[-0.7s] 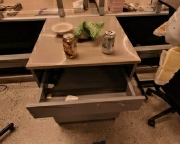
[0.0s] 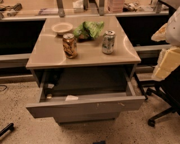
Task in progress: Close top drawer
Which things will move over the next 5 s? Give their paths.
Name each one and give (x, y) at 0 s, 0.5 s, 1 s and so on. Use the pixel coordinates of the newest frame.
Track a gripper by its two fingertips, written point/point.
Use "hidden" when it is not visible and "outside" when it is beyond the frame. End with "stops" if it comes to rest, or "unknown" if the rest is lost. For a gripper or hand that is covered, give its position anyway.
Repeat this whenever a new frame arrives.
yellow-padded robot gripper: (152, 39)/(153, 78) (145, 62)/(145, 77) (136, 79)/(135, 85) (125, 93)/(126, 98) (115, 107)/(116, 111) (114, 110)/(115, 114) (113, 113)/(114, 117) (113, 115)/(113, 118) (112, 113)/(112, 117) (109, 110)/(109, 114) (105, 107)/(105, 112)

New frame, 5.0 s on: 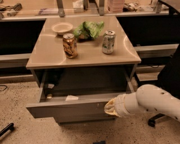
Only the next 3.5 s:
grey top drawer: (85, 91) (85, 89) (85, 86) (85, 82) (85, 79) (84, 77) stops
yellow-padded robot gripper: (105, 107)/(105, 112) (104, 104)/(104, 108) (103, 97)/(103, 101) (102, 91)/(102, 95) (100, 85)/(101, 89) (99, 82)/(99, 85) (98, 82)/(98, 86) (100, 90)/(100, 94)

